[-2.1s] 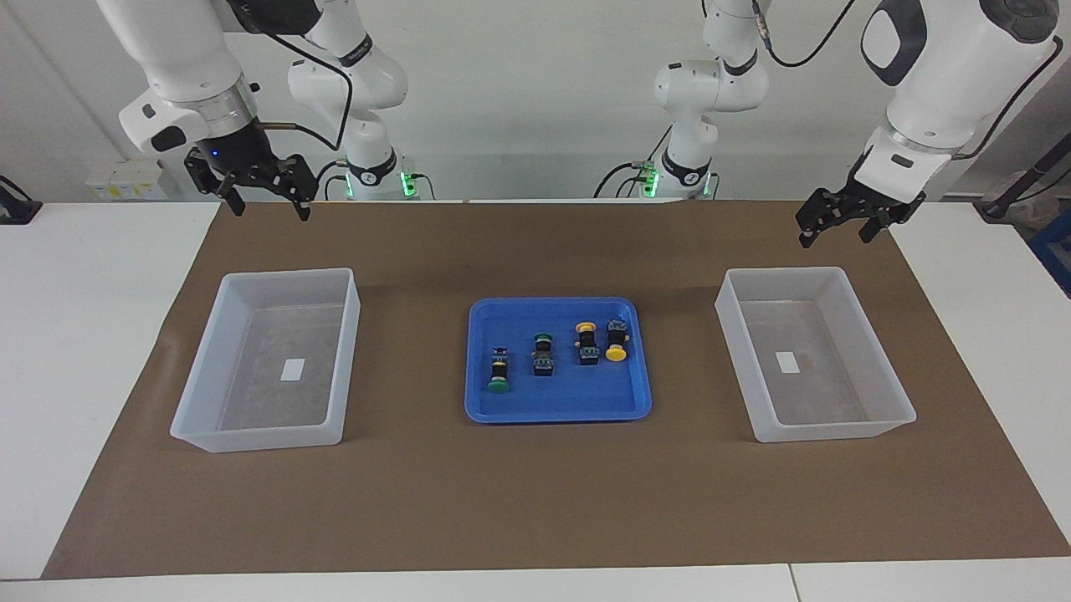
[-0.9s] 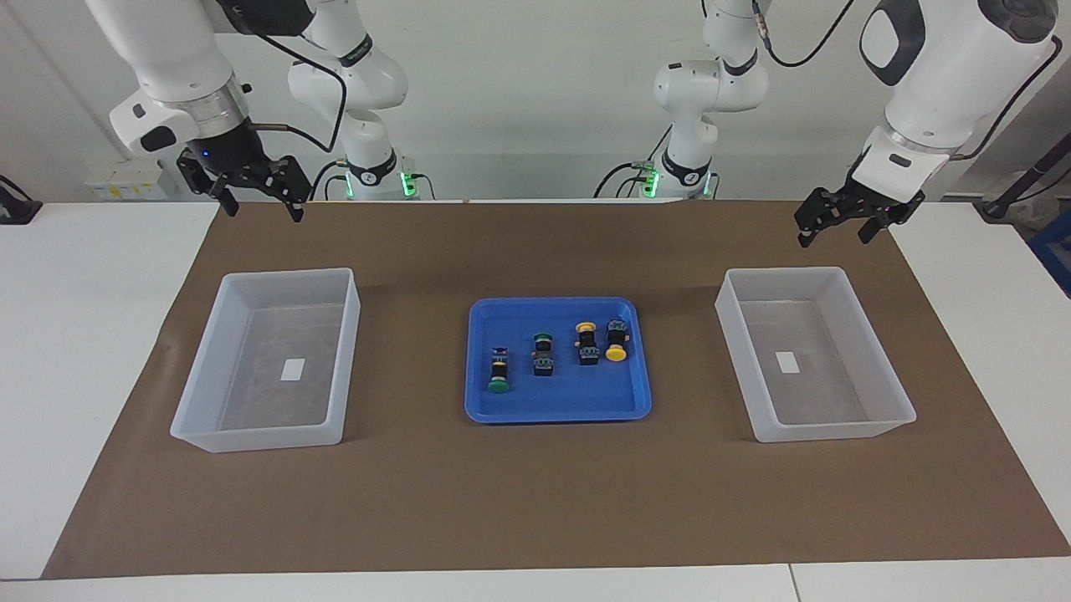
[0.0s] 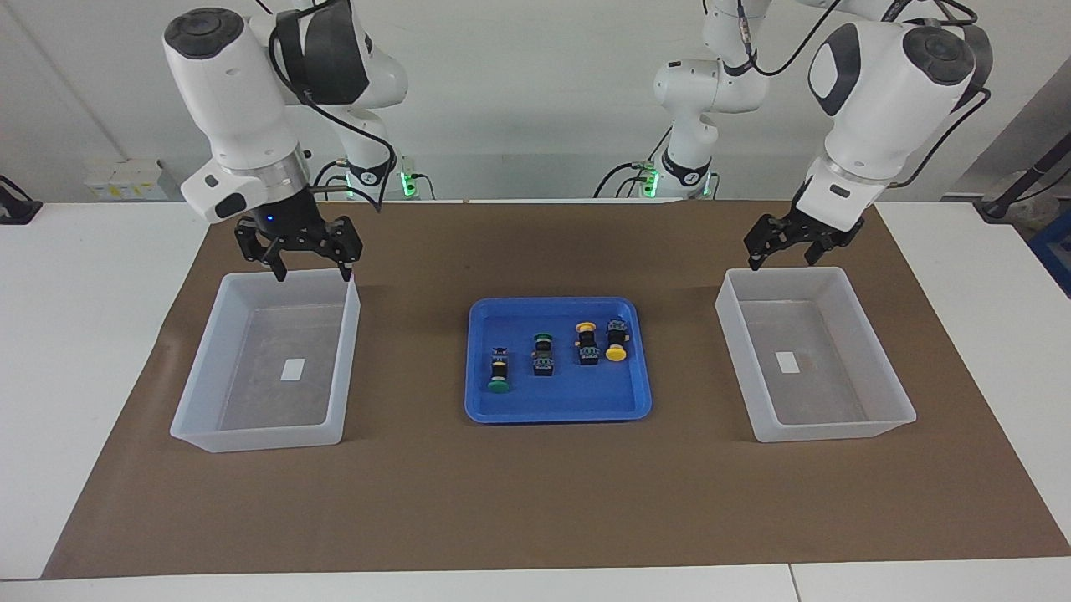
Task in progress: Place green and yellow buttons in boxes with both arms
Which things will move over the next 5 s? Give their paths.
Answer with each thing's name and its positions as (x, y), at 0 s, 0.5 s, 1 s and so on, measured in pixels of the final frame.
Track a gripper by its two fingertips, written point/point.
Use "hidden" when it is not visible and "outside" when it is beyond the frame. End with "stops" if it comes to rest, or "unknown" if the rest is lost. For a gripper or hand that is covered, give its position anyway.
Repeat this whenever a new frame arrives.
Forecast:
green push button: (499, 370) (499, 370) (499, 370) (499, 370) (499, 370) (500, 370) (477, 363) (412, 350) (342, 341) (306, 337) (285, 341)
robot's left gripper: (755, 267)/(807, 261) (696, 300)/(743, 290) (664, 317)/(710, 309) (655, 324)/(701, 317) (652, 323)/(698, 317) (655, 324)/(700, 318) (655, 324)/(701, 319) (641, 324)/(688, 320) (599, 338)/(646, 338) (577, 345)/(623, 348) (568, 345)/(612, 348)
robot's right gripper: (290, 279)/(350, 280) (372, 316)/(429, 315) (438, 333)/(490, 332) (466, 346)/(514, 344) (481, 358)/(519, 356) (490, 360)/(511, 359) (485, 357)/(502, 357) (412, 333)/(430, 335) (324, 323)/(343, 323) (278, 328)/(296, 327) (269, 331)/(286, 330)

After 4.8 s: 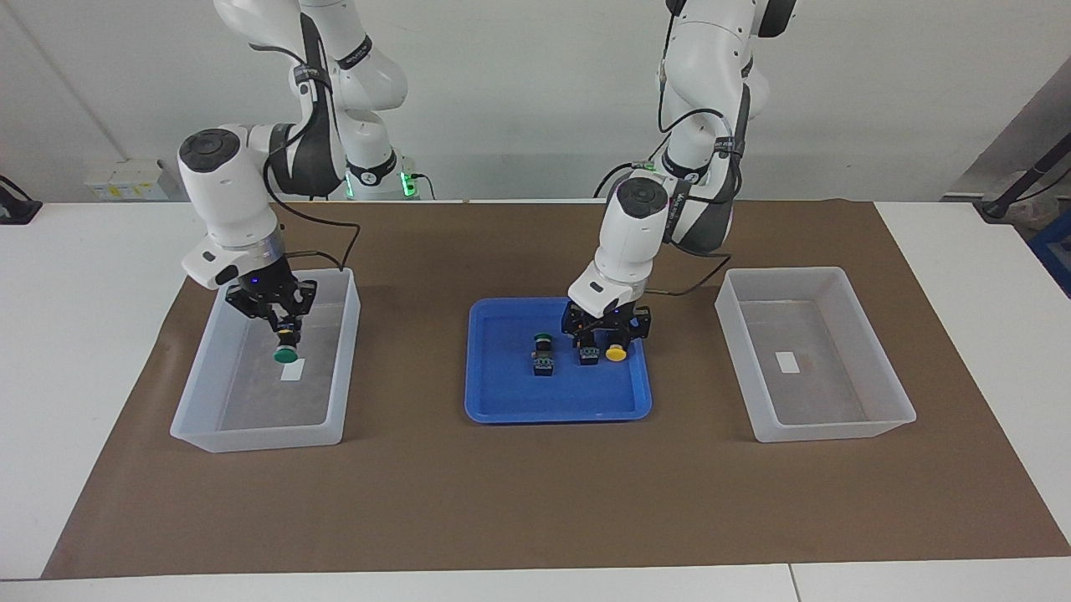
green push button: (542, 355) (542, 355) (542, 355) (542, 355) (542, 355) (542, 355) (542, 355) (542, 355) (542, 355) (525, 353) (470, 344)
yellow push button: (587, 343) (587, 343) (587, 343) (586, 343) (591, 343) (648, 329) (749, 313) (808, 323) (800, 341) (784, 365) (781, 374)
robot's left gripper: (571, 345)/(616, 348) (564, 348)/(606, 351) (566, 351)/(602, 354) (574, 354)/(595, 356) (578, 356)/(600, 357) (628, 341)/(652, 340) (734, 322)/(760, 321) (801, 328)/(826, 328) (790, 349)/(814, 348) (773, 380)/(795, 379) (768, 386)/(797, 385)
robot's right gripper: (263, 329)/(281, 328) (265, 331)/(293, 329) (242, 326)/(284, 323) (260, 318)/(313, 315) (349, 320)/(399, 317) (424, 335)/(471, 331) (485, 343)/(530, 336) (516, 359)/(556, 354) (523, 358)/(559, 354) (515, 357)/(535, 356) (424, 337)/(446, 338)

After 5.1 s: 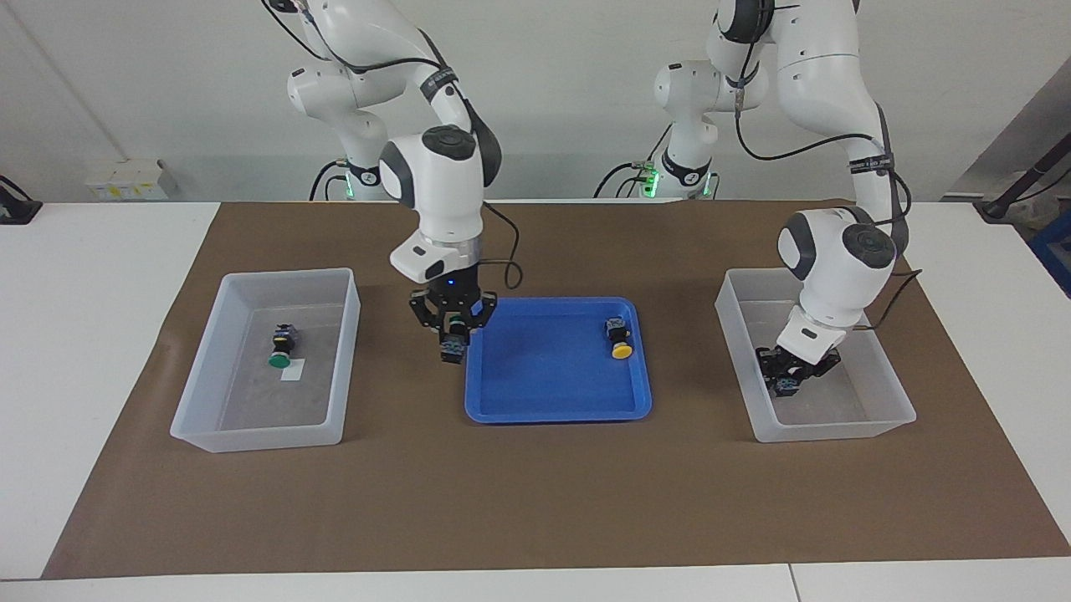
green push button: (453, 341) (296, 319) (295, 330) (306, 344) stops
yellow push button: (619, 338) (619, 338) (619, 338) (619, 338) (619, 338) (619, 338) (619, 338) (615, 338) (613, 339) (620, 339) (663, 341)
robot's left gripper: (767, 383)/(805, 382) (778, 359)/(826, 359) (694, 347)/(740, 345) (630, 339)/(670, 336) (610, 333)/(646, 329) (604, 334)/(638, 330) (597, 339)/(629, 335) (595, 340)/(623, 337) (599, 341)/(619, 339) (605, 343)/(625, 340) (655, 339)/(676, 334)
robot's right gripper: (388, 331)/(410, 332) (284, 320)/(308, 318) (286, 333)/(307, 329) (296, 348)/(318, 343) (263, 342)/(313, 332) (230, 314)/(286, 312) (234, 278)/(291, 285) (244, 246)/(301, 255) stops

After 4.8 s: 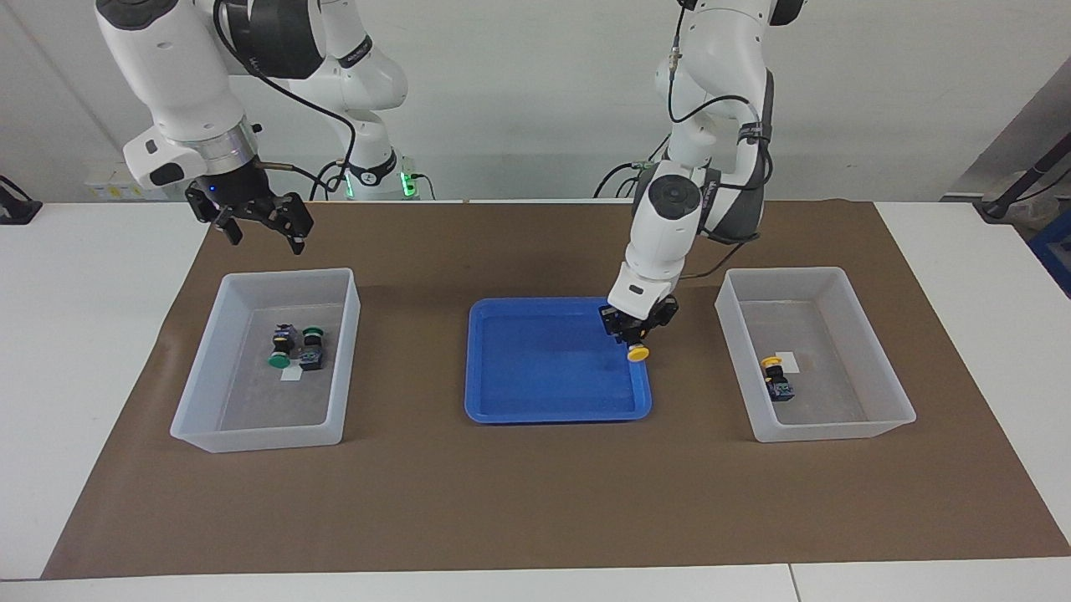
yellow push button: (633, 339) (728, 344) (804, 348) (846, 348) (812, 363) stops
robot's left gripper: (631, 340)/(652, 335) (716, 345)/(738, 340) (810, 343)/(833, 341) (814, 355)/(836, 353) (797, 362)/(818, 361) (794, 362)/(827, 360) (808, 339)/(843, 338) (817, 300)/(855, 301) (832, 244)/(873, 245) (820, 233)/(878, 235) (814, 234)/(874, 236)

